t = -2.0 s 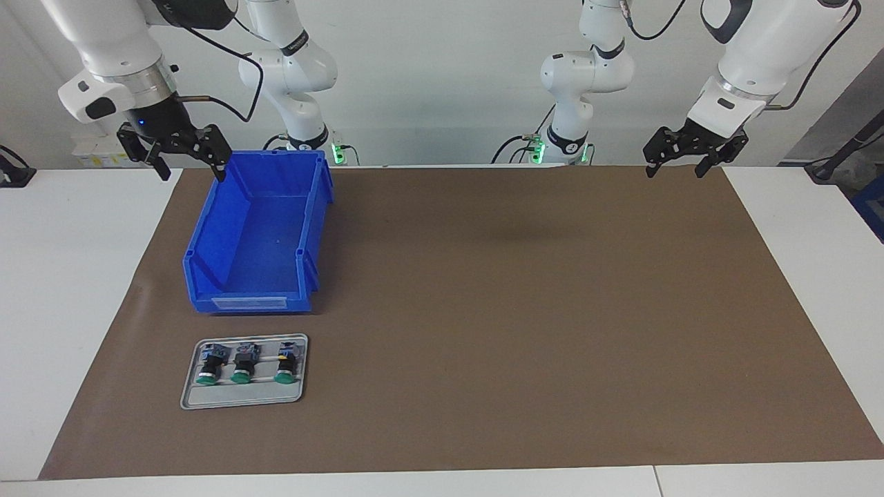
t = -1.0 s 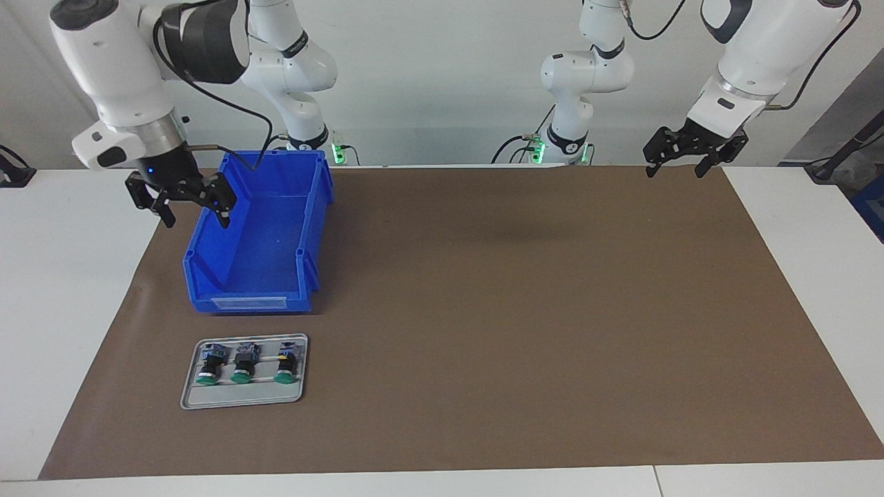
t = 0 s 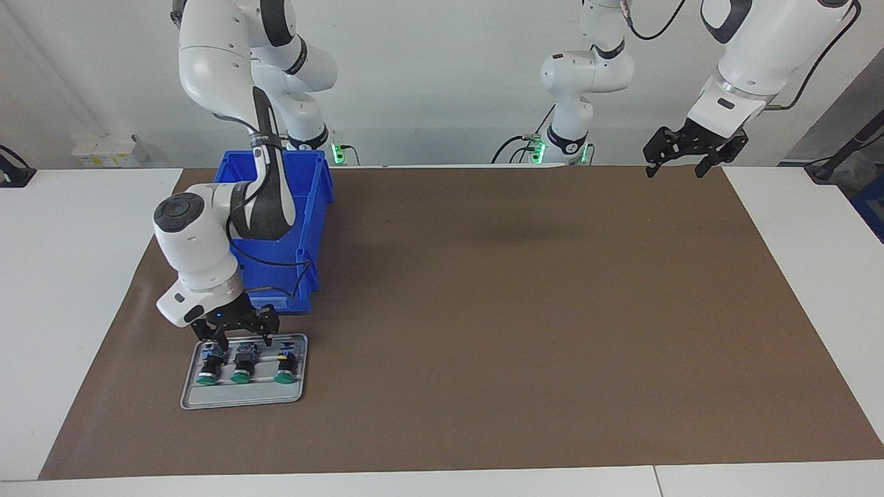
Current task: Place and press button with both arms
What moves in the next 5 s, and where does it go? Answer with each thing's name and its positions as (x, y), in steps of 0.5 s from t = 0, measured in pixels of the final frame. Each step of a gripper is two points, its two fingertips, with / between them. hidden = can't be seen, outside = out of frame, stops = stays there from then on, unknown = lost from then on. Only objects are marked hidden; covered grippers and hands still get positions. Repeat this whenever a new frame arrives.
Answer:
green push button: (245, 363) (245, 363) (245, 363) (235, 363) (286, 326) (372, 298) (460, 277) (498, 266) stops
robot's left gripper: (653, 173)/(699, 172) (653, 173)/(699, 172) (653, 173)/(699, 172) (653, 173)/(699, 172) (653, 173)/(699, 172) (653, 173)/(699, 172) (653, 173)/(699, 172) (653, 173)/(699, 172) (653, 173)/(699, 172) (644, 172)/(690, 173) (592, 181)/(638, 194)
robot's right gripper: (226, 350)/(266, 346) (228, 363)/(265, 359) (236, 368)/(257, 365) (223, 364)/(243, 366) (271, 321)/(281, 336) (402, 277)/(404, 294) (475, 260)/(475, 274) (496, 263)/(496, 275) (497, 262)/(497, 275) (492, 253)/(499, 277) (412, 253)/(425, 280)

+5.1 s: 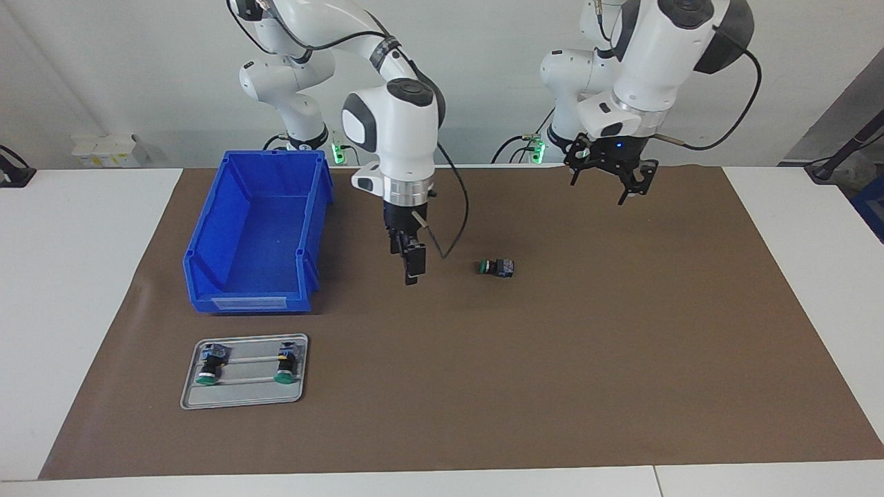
robot's left gripper: (579, 183)/(624, 199) (509, 191)/(531, 216) (494, 224)/(505, 248) (491, 240)/(500, 264) (484, 252)/(491, 275) (481, 252)/(487, 272) (483, 251)/(491, 274) (490, 262)/(499, 283) (485, 264)/(495, 284) (477, 256)/(486, 276) (478, 257)/(487, 277)
robot's right gripper: (393, 254)/(407, 283) (256, 251)/(282, 277) (183, 215)/(228, 227) (184, 200)/(234, 207) (176, 174)/(227, 182) (183, 179)/(234, 187) stops

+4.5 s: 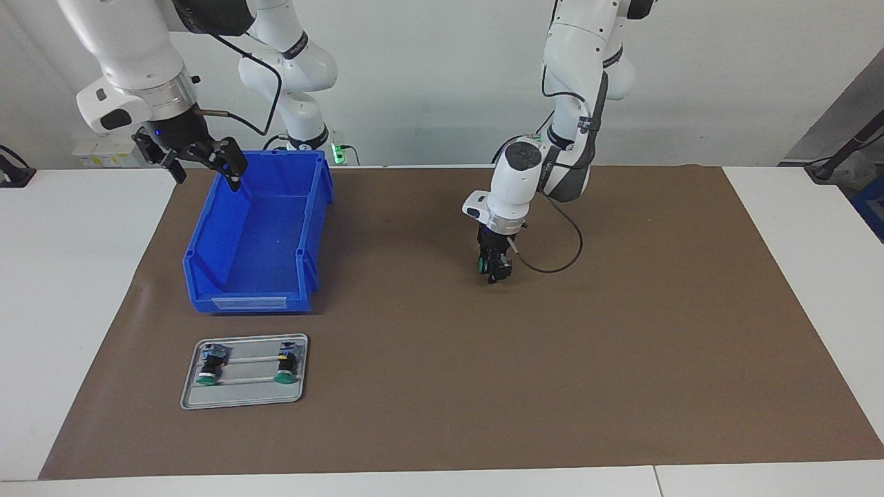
green push button: (496, 268) (495, 267) (495, 267) (491, 266) (485, 265) (480, 261) (480, 253) (485, 243) (482, 237) (482, 231) (479, 230)
robot's left gripper: (477, 255)/(486, 276) (479, 258)/(487, 277) (482, 263)/(487, 276) (480, 267)/(485, 276) (472, 268)/(478, 278) (461, 264)/(467, 275) (469, 255)/(474, 266) (475, 239)/(480, 250) (474, 232)/(478, 243) (474, 227)/(478, 239) (474, 223)/(478, 236)

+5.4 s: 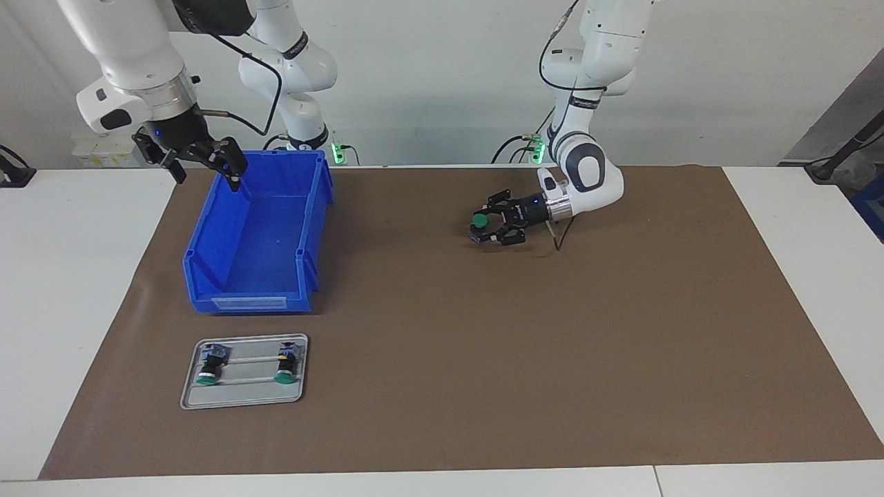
robot's left gripper: (475, 217)/(481, 239) (475, 212)/(484, 241) (479, 209)/(489, 244) (458, 207)/(481, 243) (431, 207)/(463, 232) (442, 192)/(468, 226) (495, 172)/(506, 214) (496, 157)/(522, 190) (490, 169)/(526, 178) (480, 174)/(495, 175) (474, 205)/(481, 205)

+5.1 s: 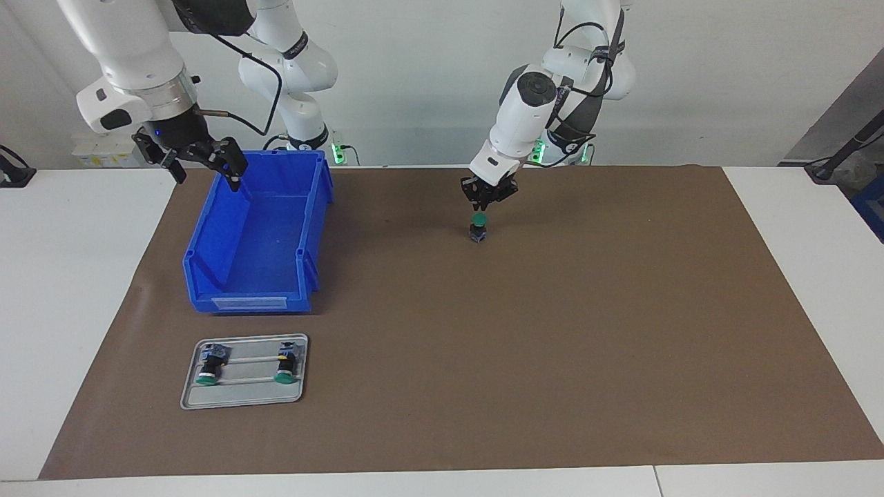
robot's left gripper: (474, 207)/(481, 207) (476, 212)/(482, 212) (472, 212)/(479, 212) (471, 214)/(477, 214) (468, 211)/(477, 212) (525, 212)/(542, 211) (645, 213)/(686, 207) (672, 205)/(717, 197) (659, 204)/(706, 199) (646, 206)/(692, 202) (670, 195)/(716, 190)

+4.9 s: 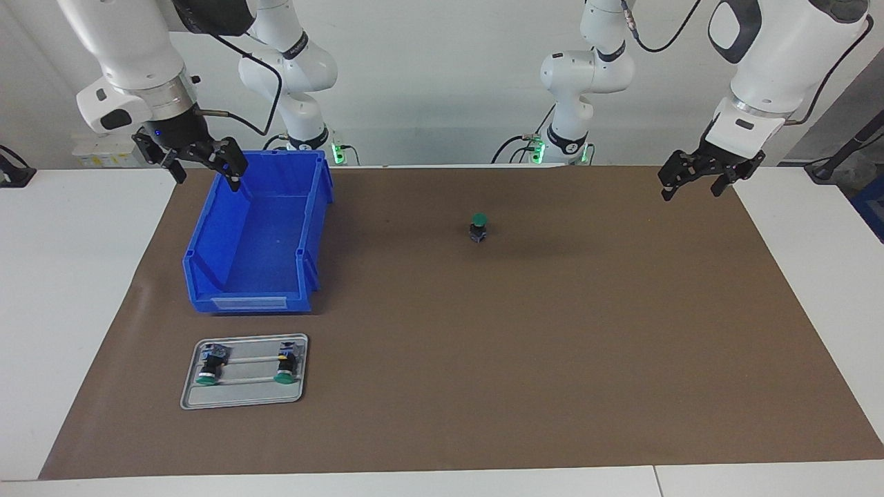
green push button: (478, 228) (478, 228) (478, 228) (478, 228) (478, 228) (478, 228) (478, 228) (478, 228) (479, 228) (466, 232) (385, 242)
robot's left gripper: (668, 196)/(714, 192) (670, 192)/(717, 187) (669, 192)/(715, 188) (655, 190)/(701, 188) (640, 185)/(686, 185) (661, 186)/(706, 183) stops
robot's right gripper: (184, 179)/(235, 187) (184, 179)/(235, 187) (184, 179)/(235, 187) (247, 198)/(295, 200) (406, 201)/(446, 203) (458, 202)/(494, 207) (462, 219)/(497, 223) (463, 227)/(496, 232) (467, 226)/(493, 230) (466, 233)/(483, 236) (393, 239)/(412, 244)

